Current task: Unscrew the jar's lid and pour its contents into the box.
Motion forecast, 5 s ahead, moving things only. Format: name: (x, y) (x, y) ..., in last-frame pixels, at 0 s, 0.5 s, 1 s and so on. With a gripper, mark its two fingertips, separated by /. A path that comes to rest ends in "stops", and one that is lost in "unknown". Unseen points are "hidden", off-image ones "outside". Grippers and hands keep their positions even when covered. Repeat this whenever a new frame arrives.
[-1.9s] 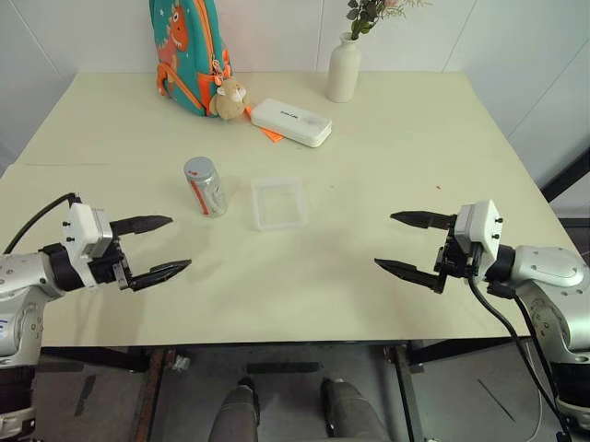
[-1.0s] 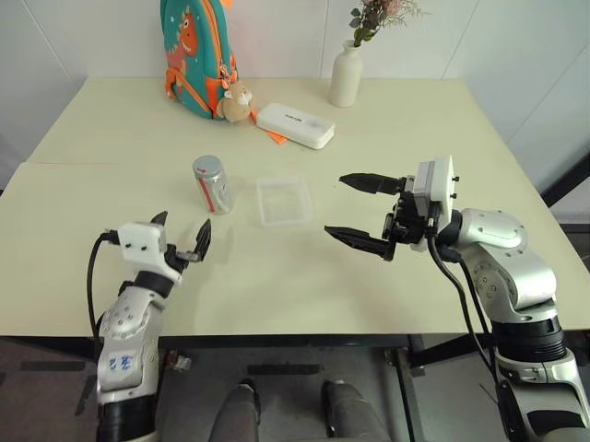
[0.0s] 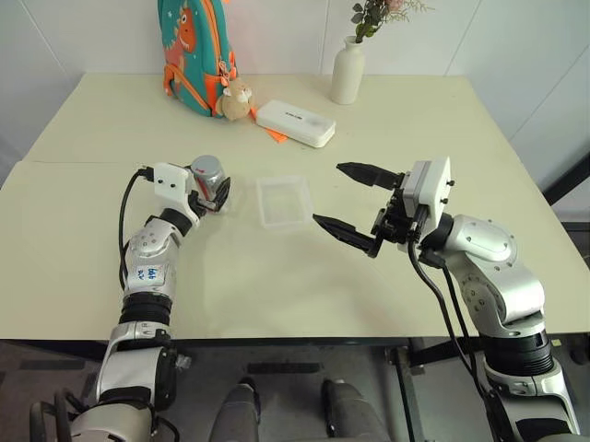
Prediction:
silver jar with red stripe: (211, 187) (217, 186) (243, 206) (272, 212) (278, 213) (284, 228) (281, 230) (264, 220) (258, 214) stops
gray jar lid: (206, 167) (213, 166) (240, 179) (269, 185) (276, 186) (284, 199) (280, 201) (261, 191) (255, 186) stops
left gripper: (191, 168)/(230, 177) (204, 173)/(234, 179) (246, 186)/(263, 204) (273, 193)/(288, 215) (278, 194)/(294, 217) (290, 206)/(302, 236) (289, 207)/(298, 240) (270, 199)/(282, 227) (264, 195)/(277, 221) stops
right gripper: (336, 166)/(312, 215) (339, 164)/(313, 211) (293, 148)/(267, 193) (275, 159)/(249, 199) (268, 163)/(247, 193) (265, 179)/(260, 214) (265, 181)/(263, 225) (268, 155)/(265, 208) (248, 146)/(237, 199) (238, 147)/(225, 198) (235, 151)/(223, 201)

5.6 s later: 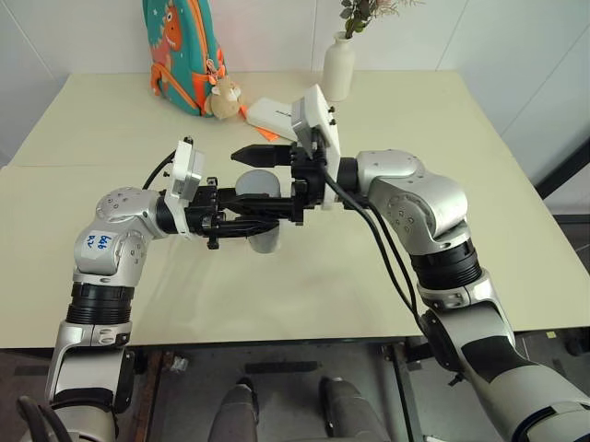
gray jar lid: (257, 187) (257, 187) (255, 187) (255, 187) (255, 186) (255, 185) (255, 187) (255, 187) (256, 180) (257, 145) (297, 154)
right gripper: (230, 157)/(220, 203) (251, 155)/(245, 200) (280, 152)/(277, 195) (270, 147)/(267, 190) (262, 152)/(255, 194) (254, 157)/(244, 198) (259, 154)/(254, 198) (250, 153)/(241, 195) (246, 155)/(236, 194) (246, 128)/(237, 156) (287, 143)/(278, 164)

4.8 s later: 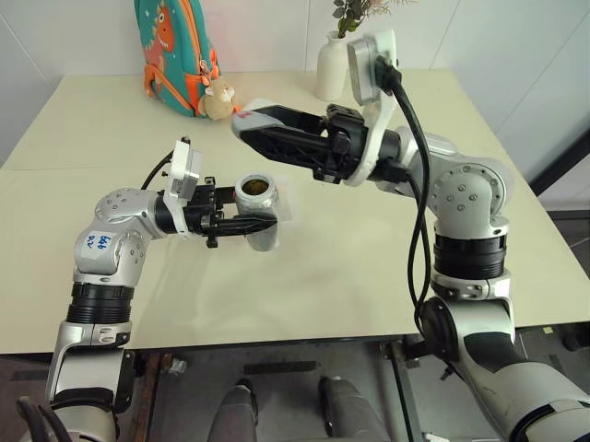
silver jar with red stripe: (259, 214) (255, 209) (253, 201) (239, 186) (221, 169) (240, 140) (264, 135) (251, 119) (202, 131) (135, 176) (133, 184)
gray jar lid: (257, 124) (355, 209) (395, 244) (397, 245) (399, 246) (401, 246) (402, 246) (402, 246) (399, 245) (395, 245) hidden
left gripper: (265, 194)/(277, 220) (261, 191)/(275, 215) (258, 184)/(272, 208) (242, 172)/(257, 192) (222, 158)/(238, 174) (244, 136)/(257, 133) (271, 137)/(283, 135) (256, 120)/(268, 114) (196, 123)/(218, 121) (119, 164)/(146, 164) (112, 179)/(155, 180)
right gripper: (245, 112)/(237, 134) (350, 197)/(337, 215) (401, 224)/(377, 240) (372, 201)/(348, 226) (333, 178)/(311, 212) (337, 176)/(314, 208) (340, 173)/(315, 203) (344, 173)/(318, 201) (346, 178)/(320, 208) (347, 187)/(323, 221) (341, 194)/(319, 231)

